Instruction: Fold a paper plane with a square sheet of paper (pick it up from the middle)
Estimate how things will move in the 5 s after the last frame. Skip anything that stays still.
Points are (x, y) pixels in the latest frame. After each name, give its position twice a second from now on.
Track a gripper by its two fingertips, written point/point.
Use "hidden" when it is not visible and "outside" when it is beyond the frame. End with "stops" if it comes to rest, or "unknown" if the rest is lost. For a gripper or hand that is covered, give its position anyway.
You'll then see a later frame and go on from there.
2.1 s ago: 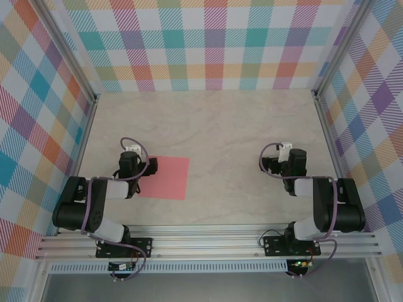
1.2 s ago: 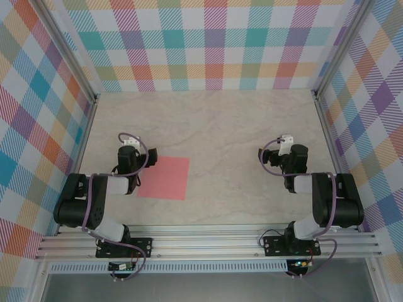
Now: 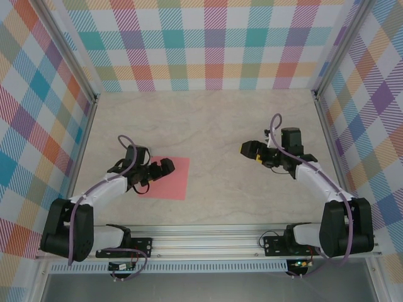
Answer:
pink square paper sheet: (164, 177) (186, 167) (198, 166) (201, 165) (206, 168) (208, 169) stops
robot's left gripper: (155, 176)/(172, 168) (183, 174)/(200, 167) (186, 173)/(205, 165) (160, 172)/(179, 163) (158, 172)/(178, 165) (159, 170)/(178, 161) (166, 172)/(184, 162) (165, 175)/(183, 164) stops
robot's right gripper: (240, 150)/(252, 156) (234, 155)/(249, 162) (225, 153)/(237, 160) (198, 153)/(209, 157) (204, 159)/(215, 164) (207, 152)/(226, 159) (214, 148)/(236, 152) (204, 156)/(225, 159) (200, 160)/(220, 161) (196, 163)/(217, 163) (198, 168)/(219, 167)

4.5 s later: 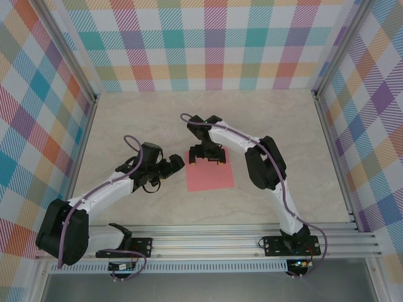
robot's right gripper: (196, 164)/(217, 163) (198, 168)/(219, 167) (198, 168)/(218, 167) (199, 168)/(217, 167) (199, 166)/(219, 165) (199, 167)/(220, 166) (200, 167)/(219, 166) (199, 166)/(219, 165) (199, 170)/(220, 168) (203, 168)/(216, 167) (201, 160)/(218, 160)

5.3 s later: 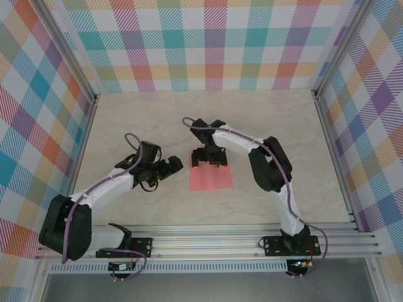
robot's left gripper: (162, 177)/(179, 167) (162, 178)/(179, 167) (163, 176)/(180, 166) (173, 166)/(187, 155) (183, 168)/(196, 157) (195, 164)/(205, 157) (202, 167)/(208, 164) (207, 163)/(207, 163) stops
robot's right gripper: (198, 166)/(217, 166) (204, 168)/(215, 168) (207, 158)/(212, 159) (202, 157)/(208, 161) (211, 159)/(221, 166) (215, 163)/(226, 170) (215, 162)/(226, 170) (221, 160)/(234, 170) (225, 161)/(236, 170) (218, 153)/(227, 160) (217, 160)/(226, 166)

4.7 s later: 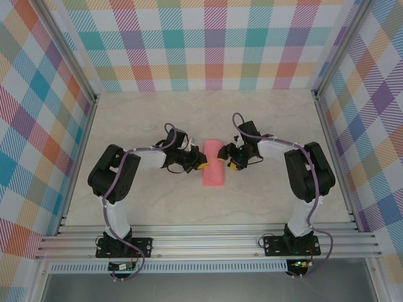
robot's left gripper: (209, 164)/(209, 164) (201, 168)/(208, 163) (189, 167)/(198, 161) (186, 166)/(195, 161) (187, 166)/(194, 161) (185, 165)/(193, 161) (190, 163)/(192, 162) (199, 163)/(200, 162) (204, 163)/(204, 163) (207, 166)/(207, 166) (207, 165)/(207, 165)

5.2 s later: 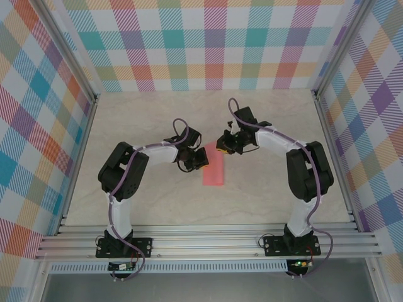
robot's right gripper: (216, 149)/(218, 150) (219, 164)/(219, 164) (219, 165)/(220, 165) (220, 169)/(220, 170) (219, 166)/(219, 166) (219, 175)/(219, 175) (218, 172)/(219, 172) (220, 179)/(221, 179) (218, 182)/(218, 182) (219, 183)/(219, 183) (220, 185)/(220, 185)

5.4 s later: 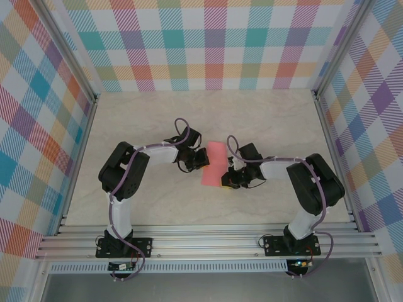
robot's right gripper: (221, 185)/(221, 185) (222, 154)/(223, 154) (223, 158)/(223, 158) (224, 151)/(224, 151) (224, 151)/(225, 151) (223, 145)/(224, 145) (224, 147)/(224, 147) (225, 144)/(225, 144) (225, 145)/(226, 146) (221, 152)/(222, 152) (221, 165)/(222, 165)

